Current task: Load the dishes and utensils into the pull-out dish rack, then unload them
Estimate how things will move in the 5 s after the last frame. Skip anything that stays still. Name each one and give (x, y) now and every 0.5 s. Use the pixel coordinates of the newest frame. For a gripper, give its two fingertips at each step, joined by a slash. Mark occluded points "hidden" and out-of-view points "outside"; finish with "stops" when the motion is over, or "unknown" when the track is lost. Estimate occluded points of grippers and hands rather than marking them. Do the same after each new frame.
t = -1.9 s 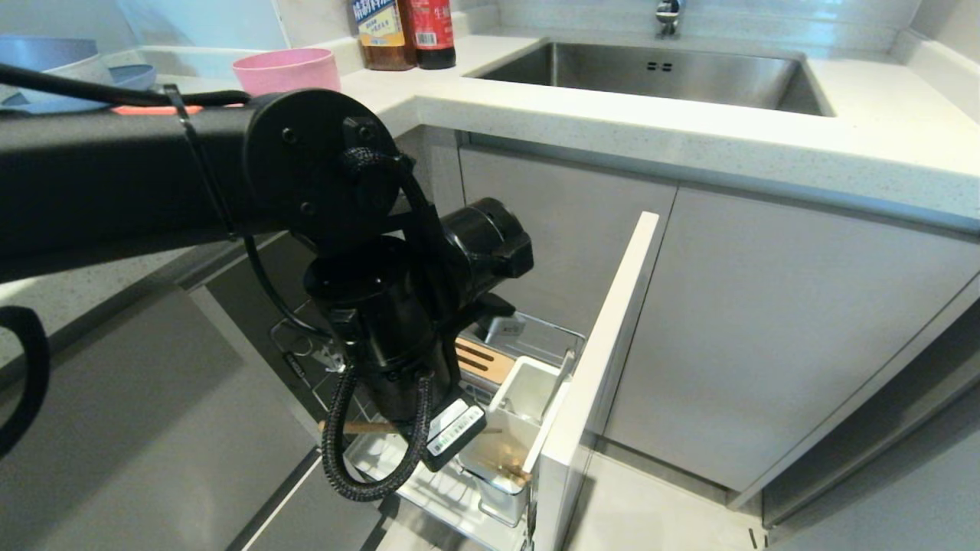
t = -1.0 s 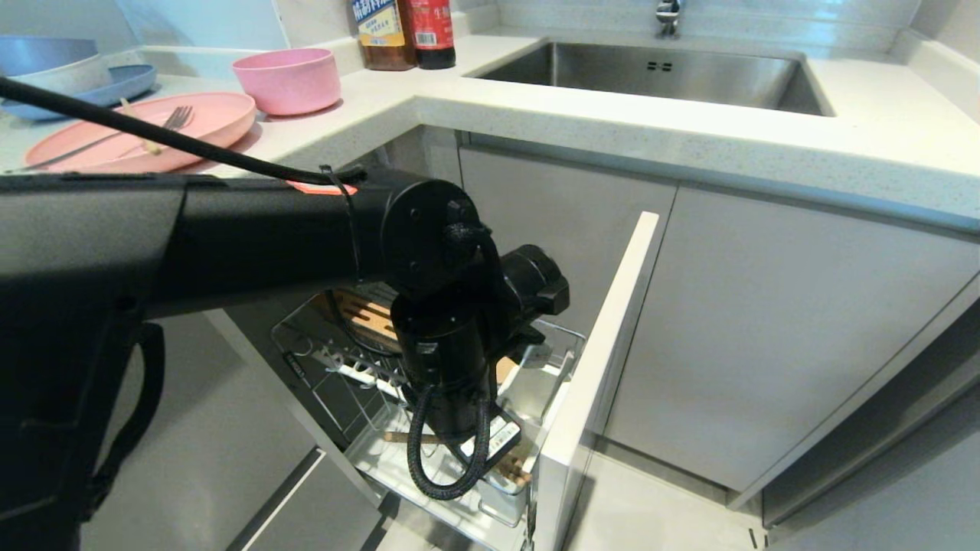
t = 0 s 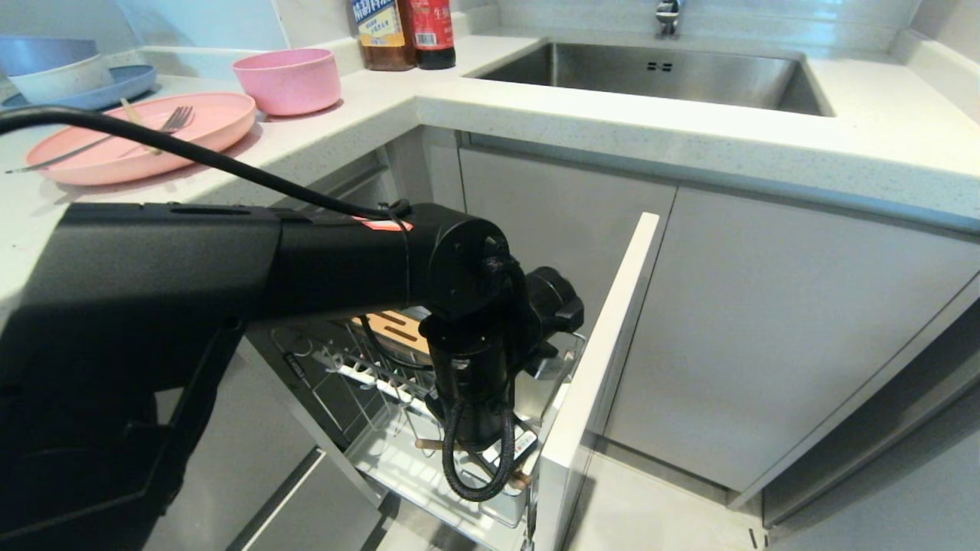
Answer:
robot's left gripper: (482, 464)/(486, 468) (482, 463)/(486, 468) (465, 444)/(501, 486) (451, 420)/(507, 477) (433, 390)/(475, 420) (456, 271)/(458, 271) (357, 83)/(359, 82) outside outside (87, 41)/(89, 40) (88, 89)/(169, 72)

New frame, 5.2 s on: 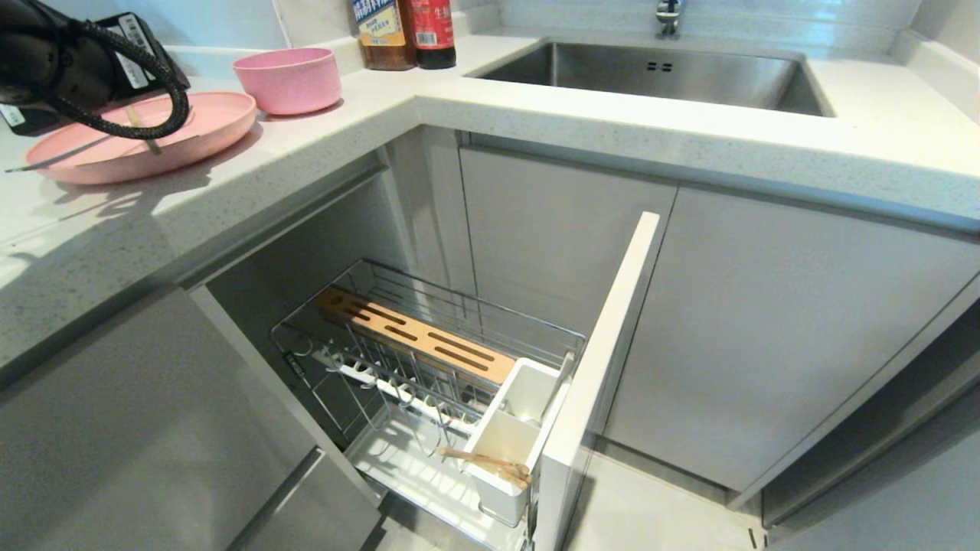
wooden chopstick: (139, 126) hidden hidden hidden hidden hidden hidden (86, 5) (194, 76) (326, 236) (365, 350)
robot's left gripper: (97, 103)/(193, 85) (115, 121)/(226, 100) (129, 130)/(244, 110) (136, 135)/(251, 115) (154, 133)/(235, 119) (190, 126)/(198, 125) (158, 97)/(167, 95) outside (253, 15)/(261, 8) (365, 265)/(373, 265) (372, 383)/(379, 387)

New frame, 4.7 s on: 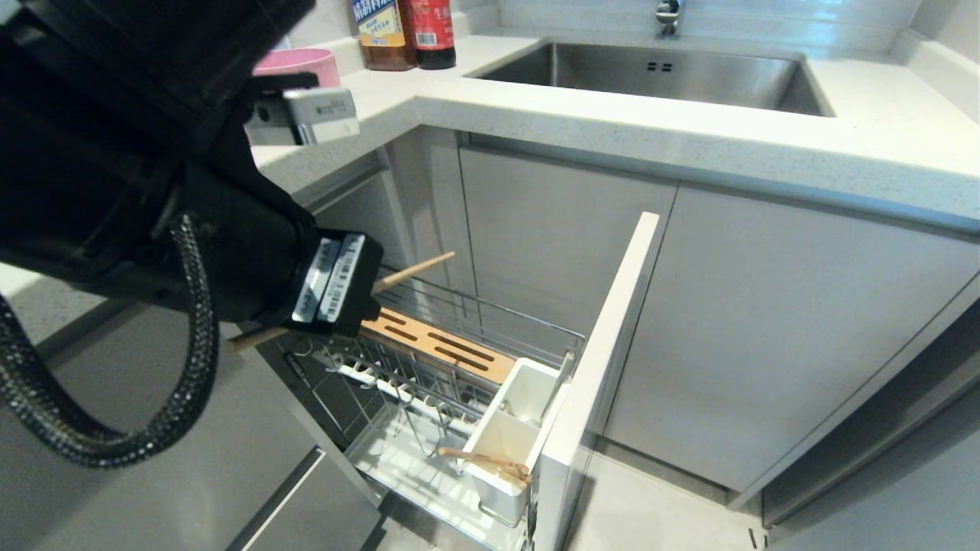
wooden chopstick: (343, 300) (376, 375) (376, 408) (381, 426) (405, 432) (429, 435) (443, 436) (456, 439) (464, 444) (469, 448) (474, 452)
robot's left gripper: (365, 317)/(373, 319) (380, 398)/(387, 403) (370, 435)/(376, 441) (379, 450)/(384, 457) (405, 454)/(409, 460) (435, 454)/(439, 459) (444, 454)/(448, 459) (456, 454)/(460, 459) (465, 459)/(469, 464) (471, 465)/(475, 470) (478, 466)/(482, 471)

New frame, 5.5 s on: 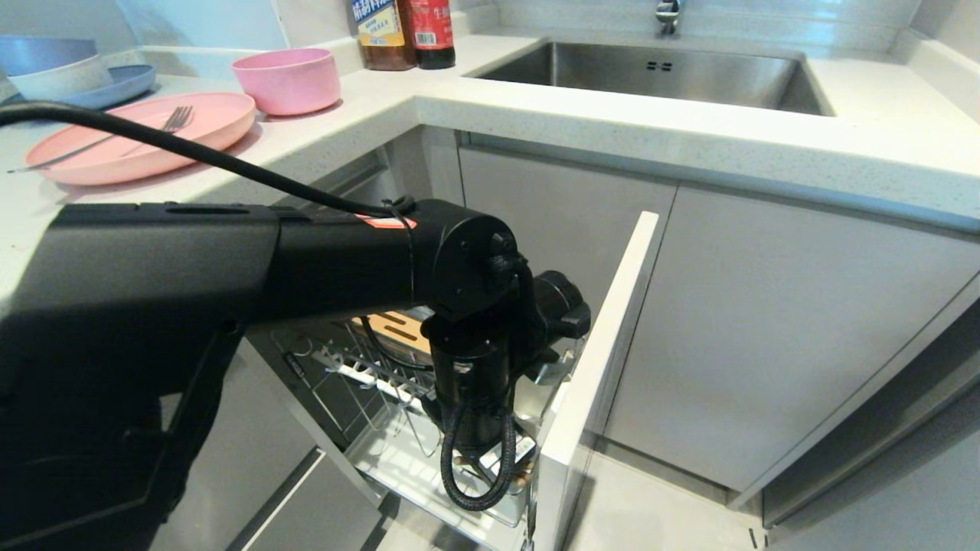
robot's left gripper: (471, 461)/(487, 481) (455, 438)/(499, 492) (425, 396)/(490, 454) (433, 326)/(479, 344) (428, 203)/(430, 203) outside outside outside outside outside outside/(29, 120)

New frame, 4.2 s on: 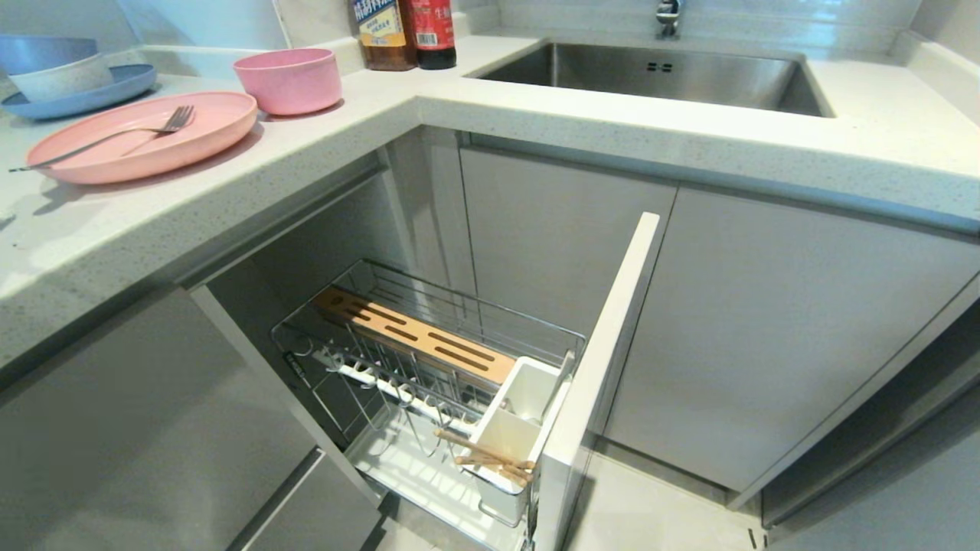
metal fork: (107, 138) (107, 138) (107, 138) (107, 138) (107, 138) (107, 138) (107, 138) (107, 138) (107, 138) (105, 130) (102, 117)
robot's left gripper: outside outside/(2, 110) outside/(43, 132) outside/(91, 122) (25, 135)/(133, 135) (52, 142)/(154, 142) (59, 145)/(160, 145) (64, 149)/(164, 152) (70, 151)/(162, 154) (113, 150)/(115, 150) (108, 146)/(111, 146)

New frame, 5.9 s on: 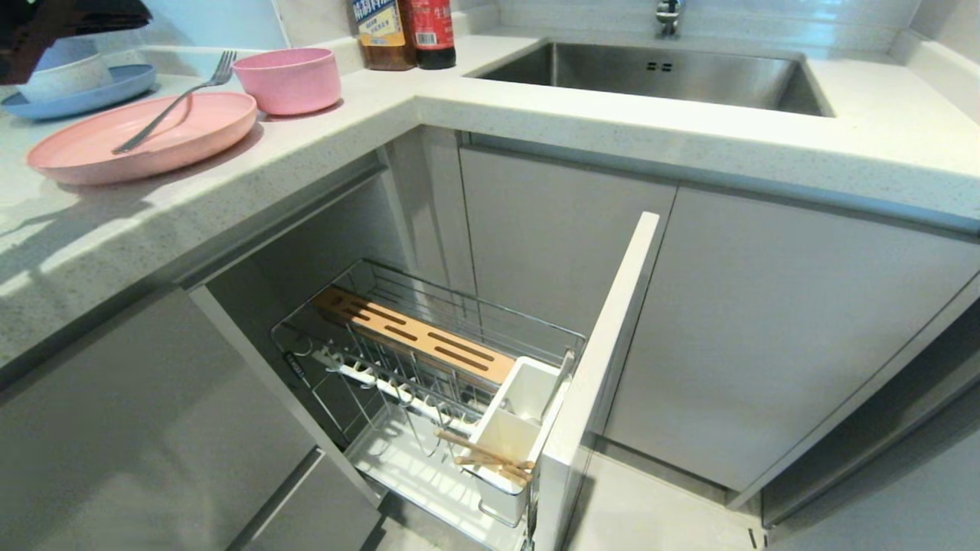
metal fork: (176, 101) (171, 104) (171, 104) (171, 104) (171, 104) (171, 104) (171, 104) (171, 104) (166, 103) (157, 100) (149, 98)
robot's left gripper: (150, 17)/(151, 16) (48, 20)/(50, 19) outside (6, 74)/(9, 74) (29, 95)/(91, 88) (51, 111)/(131, 105) (76, 120)/(158, 115) (95, 128)/(177, 126) (100, 132)/(181, 130) (104, 137)/(185, 137) (119, 138)/(175, 138)

